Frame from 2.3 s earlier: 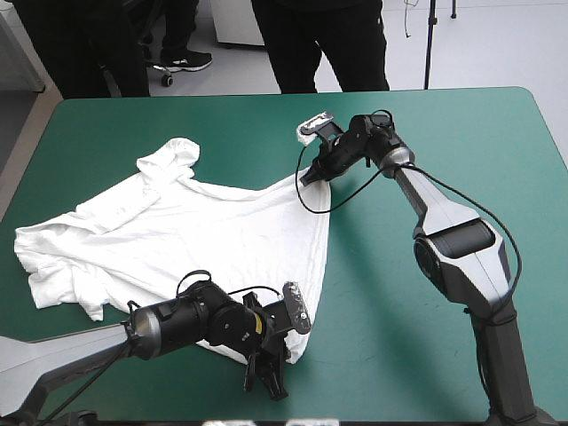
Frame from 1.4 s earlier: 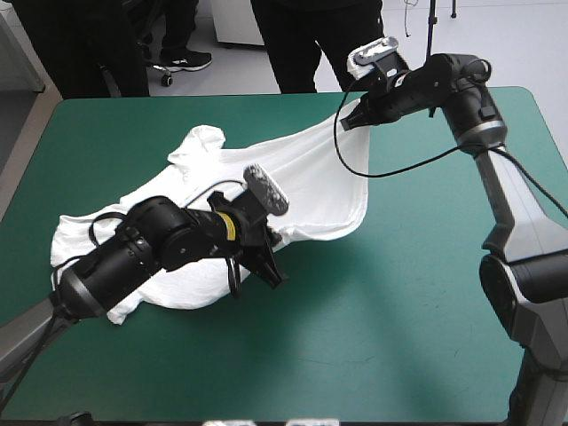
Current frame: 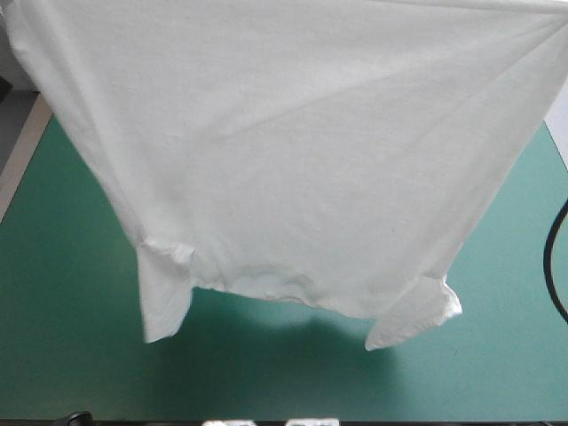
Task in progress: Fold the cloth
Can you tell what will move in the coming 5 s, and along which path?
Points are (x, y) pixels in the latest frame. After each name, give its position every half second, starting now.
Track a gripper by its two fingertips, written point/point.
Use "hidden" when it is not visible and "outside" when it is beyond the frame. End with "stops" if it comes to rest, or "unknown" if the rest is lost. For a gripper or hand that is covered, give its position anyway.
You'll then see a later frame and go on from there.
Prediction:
white T-shirt: (293, 146) (305, 170) (304, 134) (310, 62) (309, 99) (307, 136) (305, 172) (301, 206) (299, 228) (300, 245) (304, 257)
left gripper: outside (24, 13)/(27, 18) outside outside outside outside (197, 234)/(199, 237) (188, 289)/(190, 292) (185, 324)/(186, 327) (182, 351)/(184, 355) (179, 342)/(183, 367)
right gripper: outside outside (443, 0)/(445, 0) outside outside outside (412, 223)/(414, 226) (414, 289)/(415, 293) (419, 327)/(421, 330) (425, 354)/(427, 358) (422, 323)/(428, 347)

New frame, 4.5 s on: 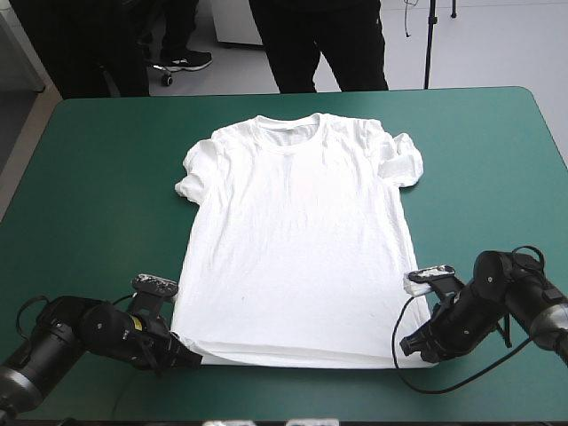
white T-shirt: (300, 245) (304, 257) (304, 257) (304, 257) (304, 257) (304, 257) (304, 257) (304, 257) (304, 257) (304, 257) (295, 242)
left gripper: (182, 351)/(184, 355) (179, 343)/(183, 368) (178, 214)/(173, 240) (184, 216)/(188, 235) (190, 217)/(204, 230) (192, 228)/(194, 230) (192, 228)/(194, 230) (192, 228)/(194, 230) (192, 228)/(194, 230) (192, 223)/(194, 225) (181, 172)/(182, 174)
right gripper: (425, 354)/(427, 358) (422, 324)/(428, 348) (436, 202)/(443, 230) (427, 191)/(432, 217) (417, 179)/(422, 204) (412, 178)/(418, 202) (396, 189)/(402, 210) (385, 192)/(388, 211) (389, 203)/(391, 208) (389, 200)/(391, 204) (398, 156)/(399, 160)

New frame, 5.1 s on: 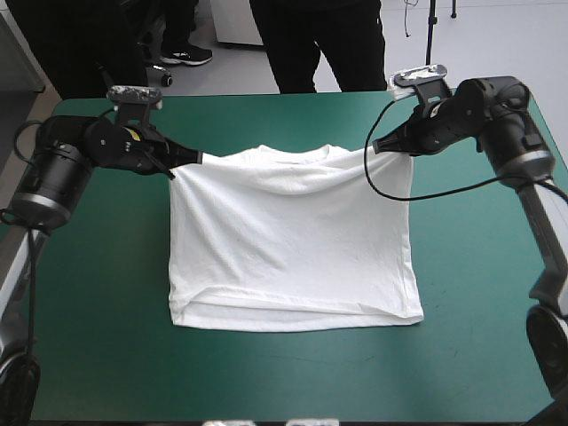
white T-shirt: (293, 240) (289, 192) (302, 210) (303, 181) (303, 152) (304, 167) (304, 191) (306, 212) (308, 232) (309, 241) (309, 241)
left gripper: (178, 162)/(180, 165) (135, 116)/(136, 120) (141, 122)/(142, 127) (168, 115)/(169, 119) (195, 109)/(197, 112) (195, 163)/(197, 166) (190, 229)/(192, 232) (190, 257)/(191, 260) (189, 285)/(191, 288) (194, 277)/(191, 291) (195, 248)/(191, 269)
right gripper: (399, 148)/(401, 152) (433, 112)/(434, 116) (444, 91)/(445, 95) (424, 93)/(425, 97) (404, 95)/(405, 99) (403, 147)/(404, 150) (406, 209)/(407, 211) (412, 244)/(414, 247) (419, 280)/(421, 284) (419, 273)/(420, 288) (420, 241)/(423, 266)

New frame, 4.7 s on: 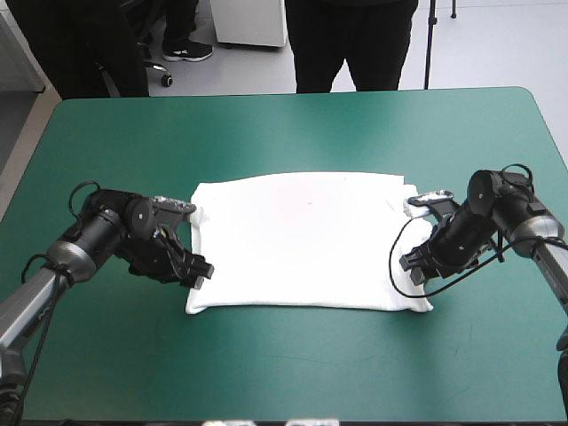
left gripper: (197, 263)/(192, 284) (194, 237)/(191, 258) (190, 212)/(190, 231) (191, 197)/(191, 215) (199, 198)/(196, 215) (204, 191)/(200, 209) (204, 172)/(199, 194) (205, 153)/(199, 178) (199, 140)/(191, 168) (196, 141)/(188, 170) (192, 142)/(185, 171)
right gripper: (417, 257)/(418, 281) (423, 229)/(426, 254) (428, 201)/(435, 227) (431, 184)/(440, 210) (429, 185)/(438, 211) (429, 189)/(438, 214) (429, 197)/(438, 222) (430, 205)/(439, 230) (429, 221)/(437, 243) (427, 237)/(432, 247) (425, 238)/(427, 241)

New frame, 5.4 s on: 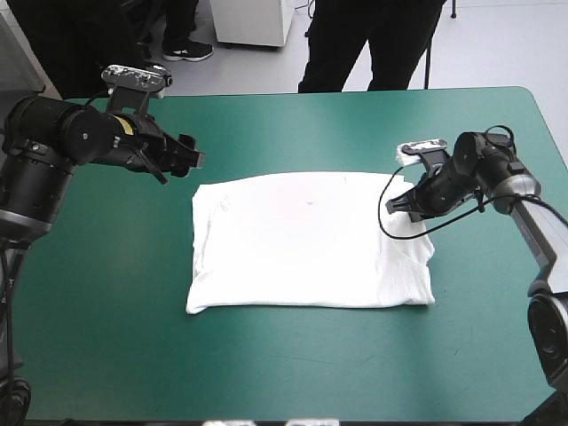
left gripper: (190, 142)/(182, 171) (190, 142)/(182, 171) (184, 143)/(176, 173) (183, 206)/(177, 235) (188, 262)/(183, 289) (200, 286)/(196, 310) (205, 292)/(203, 308) (204, 303)/(203, 306) stops
right gripper: (414, 216)/(416, 218) (375, 241)/(378, 243) (374, 221)/(371, 238) (403, 190)/(410, 214) (424, 170)/(436, 198) (427, 170)/(439, 198) (424, 176)/(437, 204) (425, 218)/(437, 247) (423, 269)/(432, 296) (414, 281)/(420, 302) (416, 294)/(419, 302)

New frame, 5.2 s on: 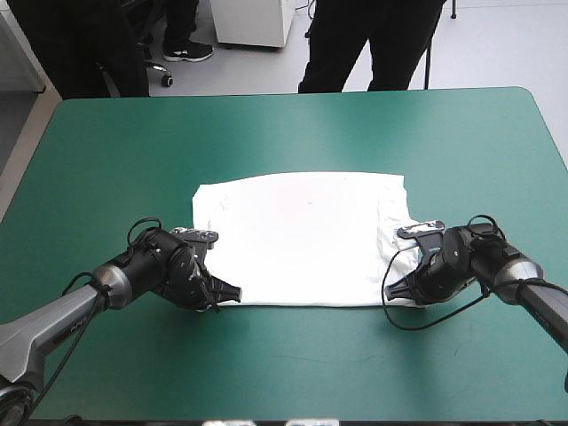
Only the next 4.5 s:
white T-shirt: (306, 241) (305, 230) (301, 211) (303, 197) stops
left gripper: (204, 303)/(203, 306) (204, 262)/(205, 265) (193, 218)/(194, 221) (190, 173)/(193, 176) (204, 171)/(207, 175) (202, 174)/(206, 187) (200, 178)/(205, 199) (220, 185)/(225, 204) (252, 194)/(257, 206) (285, 203)/(289, 208)
right gripper: (417, 298)/(419, 302) (413, 264)/(416, 268) (406, 215)/(408, 219) (401, 171)/(403, 174) (400, 167)/(402, 173) (424, 162)/(425, 175) (448, 156)/(447, 177) (451, 156)/(449, 178) (443, 157)/(438, 180) (434, 159)/(428, 181)

